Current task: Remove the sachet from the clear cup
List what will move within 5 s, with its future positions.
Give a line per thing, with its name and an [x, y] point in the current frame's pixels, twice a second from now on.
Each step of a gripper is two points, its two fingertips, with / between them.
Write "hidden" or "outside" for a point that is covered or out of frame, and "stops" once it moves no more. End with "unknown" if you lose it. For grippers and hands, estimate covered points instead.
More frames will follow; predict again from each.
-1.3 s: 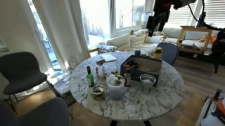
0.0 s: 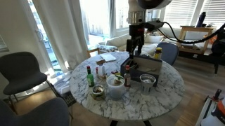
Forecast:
tan sachet: [118, 85] [118, 85] [118, 85] [118, 85] [118, 85] [118, 85] [117, 84] [115, 83] [118, 74] [128, 51] [129, 42]
gripper: [139, 53]/[132, 58] [129, 65]/[122, 70] [120, 74]/[116, 78] [118, 74]/[114, 78] [119, 75]/[115, 79] [120, 75]/[116, 80] [120, 76]/[117, 80] [118, 77]/[117, 78] [117, 64]/[116, 66] [131, 37]/[130, 38] [131, 34]/[130, 35]

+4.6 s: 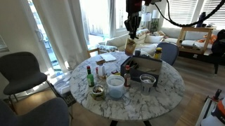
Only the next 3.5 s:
tan sachet: [130, 47] [129, 41] [128, 35] [125, 37] [116, 45] [116, 55] [117, 65] [117, 71]
gripper: [134, 37]/[133, 38] [131, 32]/[129, 33] [132, 27]/[131, 27] [129, 29]/[127, 29] [119, 38]/[118, 38] [118, 44]/[116, 45] [119, 48]/[117, 48] [119, 41]/[112, 41]

